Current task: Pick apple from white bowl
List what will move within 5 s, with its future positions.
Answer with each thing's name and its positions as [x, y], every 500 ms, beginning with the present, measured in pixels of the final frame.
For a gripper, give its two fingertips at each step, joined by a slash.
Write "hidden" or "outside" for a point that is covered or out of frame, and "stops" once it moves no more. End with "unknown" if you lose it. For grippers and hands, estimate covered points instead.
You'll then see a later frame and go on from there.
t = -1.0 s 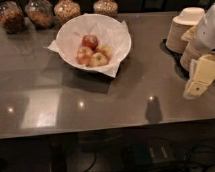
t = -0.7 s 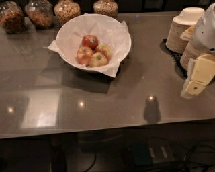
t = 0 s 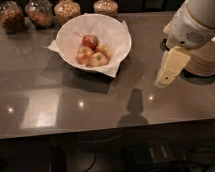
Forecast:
robot gripper: [160, 85]/[165, 32] [139, 77]/[149, 30] [118, 69]/[134, 28] [102, 62]/[122, 27] [96, 59]/[119, 27] [90, 56]/[115, 27] [85, 55]/[113, 28] [82, 54]/[111, 31] [83, 55]/[111, 34] [94, 54]/[110, 43] [95, 55]/[110, 46]

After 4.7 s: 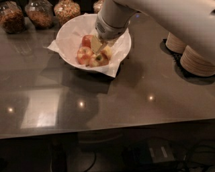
robot gripper: [96, 54]/[110, 45] [94, 56]/[110, 47] [91, 57]/[110, 48] [90, 59]/[109, 50] [89, 62]/[109, 52] [89, 65]/[109, 55] [89, 67]/[110, 57] [91, 67]/[109, 58] [90, 67]/[109, 57] [90, 66]/[108, 56] [91, 64]/[109, 54]

